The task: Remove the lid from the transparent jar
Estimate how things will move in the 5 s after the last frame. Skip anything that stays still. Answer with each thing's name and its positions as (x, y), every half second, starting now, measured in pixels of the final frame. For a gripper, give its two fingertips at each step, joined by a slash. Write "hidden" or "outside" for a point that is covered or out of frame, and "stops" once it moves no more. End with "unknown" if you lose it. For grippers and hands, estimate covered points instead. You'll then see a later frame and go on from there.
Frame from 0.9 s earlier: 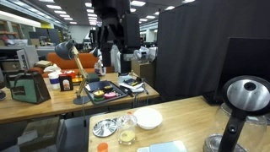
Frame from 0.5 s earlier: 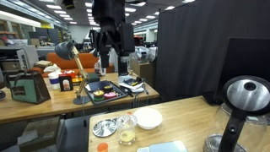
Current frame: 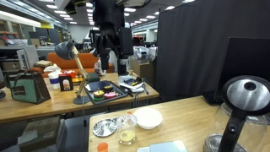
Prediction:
gripper: (123, 74)/(107, 70) (119, 73)/(104, 68) (129, 82)/(116, 78) (131, 82)/(118, 78) (132, 102)/(121, 94) (130, 113)/(120, 103) (130, 119)/(119, 109) (133, 121)/(122, 112) (132, 122)/(125, 116) (130, 120)/(126, 117) (131, 119)/(127, 116)

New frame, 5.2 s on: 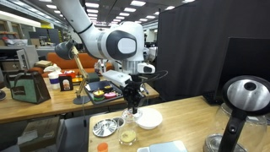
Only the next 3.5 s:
clear glass lid: (132, 114) (150, 115) (158, 128) (154, 142) (141, 148) (128, 150) hidden hidden
gripper: (135, 113)/(130, 111) (154, 107)/(149, 104) (164, 129)/(160, 124) (160, 143)/(156, 137) (144, 150)/(142, 144) outside/(129, 150) outside outside/(124, 147)

